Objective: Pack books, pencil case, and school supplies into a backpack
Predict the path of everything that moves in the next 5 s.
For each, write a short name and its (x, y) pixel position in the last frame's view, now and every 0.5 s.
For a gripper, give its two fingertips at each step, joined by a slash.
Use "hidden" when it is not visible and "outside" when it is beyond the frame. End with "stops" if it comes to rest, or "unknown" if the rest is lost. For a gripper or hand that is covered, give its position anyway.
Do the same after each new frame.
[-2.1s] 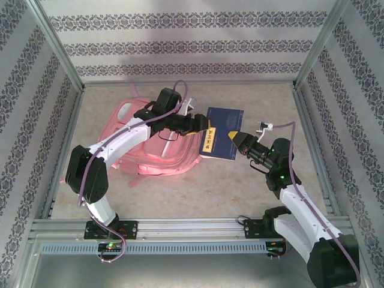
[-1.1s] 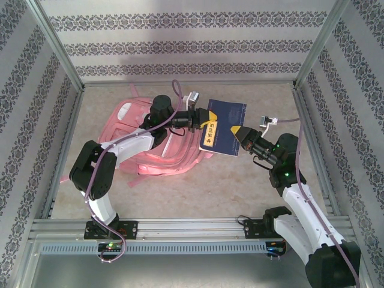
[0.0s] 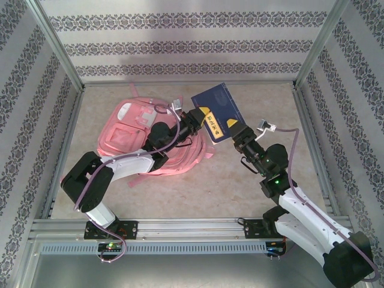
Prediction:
dark blue book with yellow label: (219, 113) (227, 118) (236, 123) (244, 128) (242, 139) (239, 146) (237, 147) (237, 148) (239, 148) (243, 145) (228, 146)
pink backpack: (151, 137) (151, 137) (151, 137) (151, 137) (151, 137) (151, 137) (151, 137) (153, 138) (157, 140) (163, 142) (165, 142)
robot's left gripper: (209, 111)/(209, 110) (210, 111)/(210, 110) (212, 113)/(212, 112) (199, 118)/(208, 114) (171, 132)/(186, 131) (172, 137)/(187, 136) (173, 133)/(187, 133) (177, 138)/(188, 138) (184, 142)/(184, 142) (183, 130)/(183, 130) (172, 118)/(172, 118)
robot's right gripper: (227, 122)/(228, 127) (224, 119)/(224, 123) (225, 121)/(225, 122) (243, 133)/(244, 135) (239, 146)/(241, 147) (240, 147)/(241, 148) (237, 149)/(238, 150) (237, 150)/(239, 151) (239, 150)/(240, 151) (243, 149)/(245, 150) (231, 149)/(232, 149)

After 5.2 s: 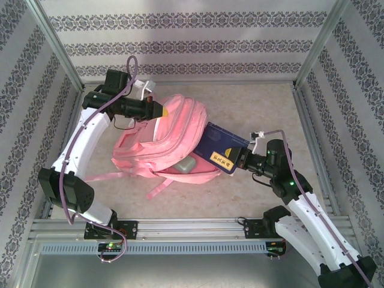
dark blue book with yellow label: (220, 148) (200, 145) hidden hidden (171, 147) hidden hidden hidden hidden hidden hidden
pink backpack: (165, 141) (167, 140) (167, 140) (166, 140) (166, 140) (169, 143) (173, 146) (174, 148) (175, 148) (179, 145) (201, 129)
robot's left gripper: (168, 114)/(168, 114) (170, 113)/(170, 113) (170, 113)/(171, 113) (169, 112)/(169, 112) (169, 112)/(169, 112) (175, 117)/(175, 117) (198, 140)/(201, 140) (161, 145)/(169, 144) (139, 173)/(139, 173) (148, 165)/(149, 164) (172, 117)/(177, 115)
robot's right gripper: (225, 152)/(226, 153) (203, 150)/(204, 151) (174, 147)/(175, 148) (161, 140)/(168, 145) (173, 138)/(184, 143) (225, 138)/(238, 143) (237, 141)/(252, 148) (223, 135)/(235, 139) (214, 127)/(226, 131) (216, 142)/(227, 146) (201, 168)/(213, 169)

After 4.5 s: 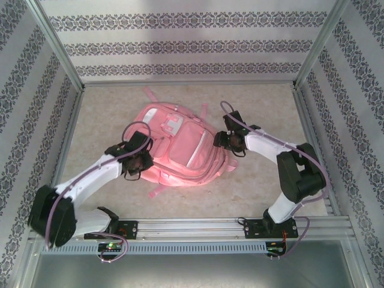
pink backpack: (179, 145) (201, 129) (208, 121) (206, 120) (199, 117) (193, 115) (193, 115) (192, 115) stops
robot's left gripper: (148, 164)/(149, 164) (173, 116)/(177, 115) (157, 111)/(165, 108) (161, 151)/(168, 148) (154, 147)/(162, 144) (152, 146)/(160, 144) (156, 148)/(164, 147) (157, 150)/(165, 149) (177, 156)/(185, 156) (189, 152)/(198, 152) (190, 158)/(198, 157)
robot's right gripper: (216, 143)/(228, 146) (200, 168)/(212, 169) (206, 146)/(220, 146) (205, 157)/(214, 158) (163, 146)/(172, 146) (169, 116)/(178, 116) (167, 121)/(175, 122) (164, 119)/(167, 119) (164, 115)/(165, 115) stops

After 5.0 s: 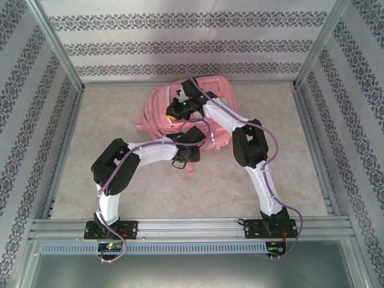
robot's left gripper: (190, 158)/(198, 157) (190, 155)/(197, 155) (186, 153)/(196, 154) (187, 153)/(195, 155) (187, 149)/(195, 150) (191, 147)/(198, 148) (192, 143)/(198, 144) (186, 142)/(193, 144) (185, 141)/(194, 143) (190, 139)/(194, 139) (190, 138)/(190, 138)
robot's right gripper: (166, 115)/(166, 115) (166, 114)/(166, 114) (169, 104)/(170, 105) (173, 99)/(173, 99) (175, 97)/(176, 97) (175, 94)/(176, 94) (174, 91)/(174, 91) stops

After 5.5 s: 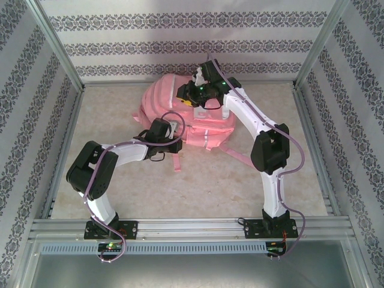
pink backpack: (187, 112) (187, 112) (187, 112) (188, 112) (189, 112) (190, 112) (193, 110) (196, 110) (198, 111) (202, 114) (202, 117)
robot's left gripper: (183, 144)/(184, 144) (182, 147)/(183, 147) (182, 146)/(183, 146) (182, 147)/(183, 147) (182, 147)/(182, 147) (180, 146)/(181, 146) (179, 146)/(179, 146) (180, 146)/(181, 146) (188, 150)/(188, 150) (199, 158)/(200, 158) (202, 161)/(203, 161)
robot's right gripper: (176, 97)/(181, 100) (202, 108)/(208, 112) (194, 135)/(201, 146) (197, 138)/(200, 144) (200, 141)/(201, 141) (204, 139)/(205, 140) (214, 136)/(214, 137) (216, 131)/(220, 138) (202, 141)/(208, 151) (202, 143)/(206, 151) (206, 149)/(206, 149)

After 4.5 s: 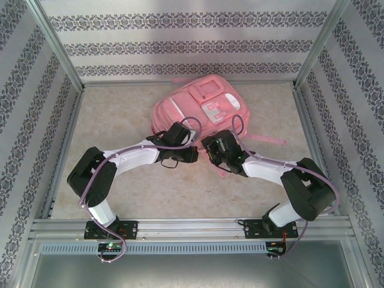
pink backpack: (202, 114) (202, 117) (202, 117) (203, 117) (204, 119) (205, 121) (205, 122) (206, 123) (207, 128) (209, 131) (210, 131)
robot's left gripper: (199, 158)/(199, 158) (202, 161)/(203, 161) (202, 161)/(202, 161) (201, 163)/(201, 163) (202, 164)/(202, 164) (198, 164)/(198, 165) (190, 161)/(191, 161) (192, 165)/(192, 165) (203, 174)/(204, 174) (211, 176)/(211, 177) (211, 176)/(211, 177)
robot's right gripper: (202, 143)/(206, 151) (206, 149)/(206, 149) (209, 150)/(210, 150) (210, 150)/(210, 151) (214, 152)/(214, 153) (215, 154)/(216, 154) (217, 153)/(217, 154) (219, 147)/(228, 156) (222, 159)/(229, 169) (224, 164)/(227, 169) (227, 163)/(227, 164)

